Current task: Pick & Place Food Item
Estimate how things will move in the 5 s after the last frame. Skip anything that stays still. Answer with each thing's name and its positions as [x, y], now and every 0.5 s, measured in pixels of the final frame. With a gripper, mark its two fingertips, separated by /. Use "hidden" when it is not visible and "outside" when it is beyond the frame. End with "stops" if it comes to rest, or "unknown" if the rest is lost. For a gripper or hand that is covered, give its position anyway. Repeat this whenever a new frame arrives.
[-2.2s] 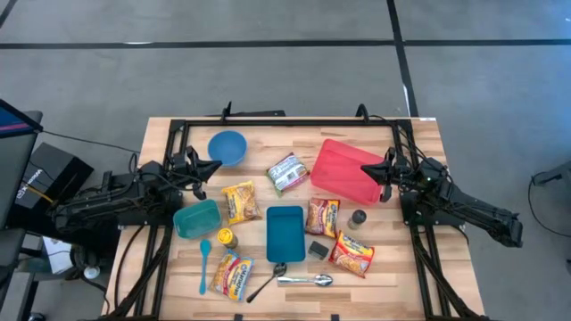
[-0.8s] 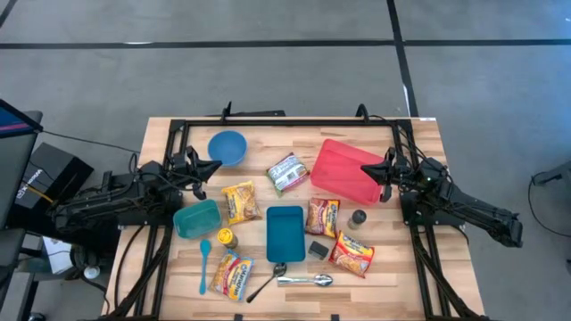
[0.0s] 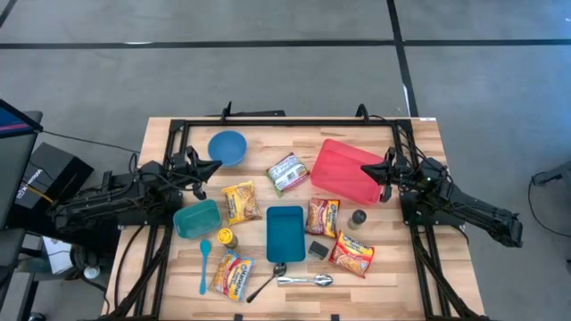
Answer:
robot's left gripper: [222, 162]/[222, 162] [222, 162]/[222, 162] [222, 162]/[222, 162] [222, 162]/[222, 162] [222, 162]/[222, 162] [222, 162]/[222, 163] [212, 154]/[212, 154] [206, 151]/[206, 151] [216, 165]/[216, 165] stops
robot's right gripper: [361, 167]/[361, 167] [361, 167]/[361, 167] [361, 167]/[361, 167] [361, 167]/[361, 167] [361, 167]/[361, 167] [361, 167]/[361, 167] [361, 167]/[361, 167] [371, 158]/[371, 158] [370, 175]/[370, 175] [368, 178]/[368, 178] [370, 184]/[370, 184]

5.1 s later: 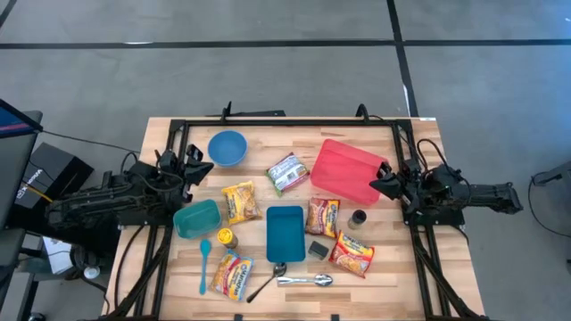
robot's right gripper: [370, 184]/[370, 184] [375, 204]/[375, 204] [363, 189]/[363, 189] [355, 190]/[355, 190] [363, 203]/[363, 203] [372, 224]/[372, 224] [378, 231]/[378, 231] [375, 221]/[376, 220] [369, 225]/[377, 216] [365, 222]/[373, 213] [359, 219]/[368, 209]

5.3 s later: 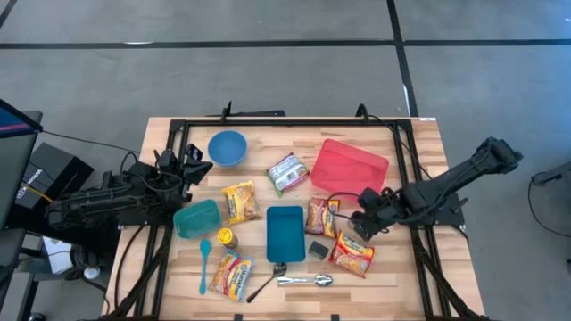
spice jar with black lid: [357, 219] [357, 219] hidden hidden [352, 225] [352, 225] [351, 225] [351, 226] [350, 226] [346, 223] [343, 218]
robot's right gripper: [357, 221]/[365, 211] [356, 223]/[363, 212] [355, 224]/[367, 219] [352, 221]/[365, 218] [348, 221]/[361, 219] [345, 219]/[358, 216] [345, 223]/[357, 218] [346, 223]/[356, 219] [348, 226]/[356, 222] [349, 227]/[357, 223] [341, 222]/[349, 218]

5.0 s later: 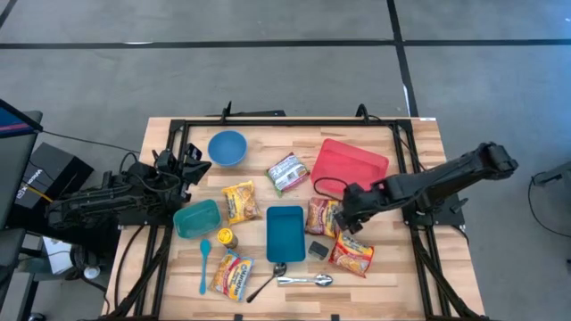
spice jar with black lid: [343, 218] [327, 194] [306, 169] [290, 165] [287, 157] [285, 153] [285, 155] [283, 159] [283, 163] [283, 165] [281, 168]
robot's left gripper: [212, 163]/[212, 163] [217, 164]/[217, 164] [229, 165]/[229, 166] [235, 168]/[235, 169] [253, 171]/[252, 180] [268, 170]/[271, 181] [270, 169]/[274, 180] [267, 163]/[273, 178] [270, 166]/[272, 182] [275, 166]/[277, 182] [279, 167]/[280, 183]
robot's right gripper: [341, 222]/[349, 218] [318, 199]/[323, 193] [297, 172]/[302, 164] [282, 166]/[286, 158] [279, 155]/[282, 148] [278, 153]/[281, 149] [277, 155]/[279, 151] [275, 161]/[277, 155] [275, 167]/[277, 159] stops

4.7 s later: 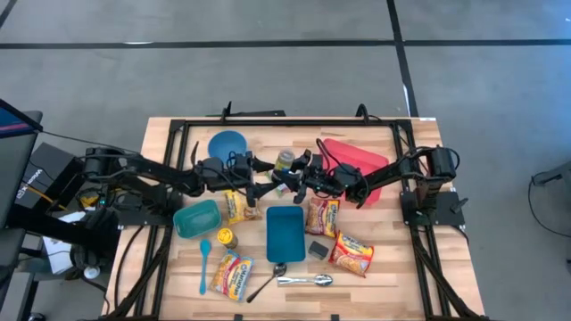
spice jar with black lid: [283, 166] [279, 169] [277, 171] [277, 171] [277, 171] [277, 170] [277, 170] [277, 170] [277, 170] [276, 171] [272, 175]
robot's left gripper: [278, 166]/[280, 182] [279, 167]/[281, 183] [284, 170]/[285, 186] [284, 172]/[285, 187] [284, 175]/[285, 184] [284, 175]/[285, 184] [284, 175]/[285, 184] [284, 175]/[285, 184] [284, 175]/[285, 185] [284, 176]/[285, 186] [279, 179]/[279, 189]
robot's right gripper: [275, 170]/[277, 161] [274, 170]/[276, 162] [269, 174]/[271, 165] [268, 175]/[271, 166] [268, 175]/[271, 166] [268, 175]/[271, 166] [268, 174]/[271, 166] [268, 176]/[271, 166] [269, 177]/[273, 165] [284, 176]/[289, 163] [303, 175]/[310, 161]

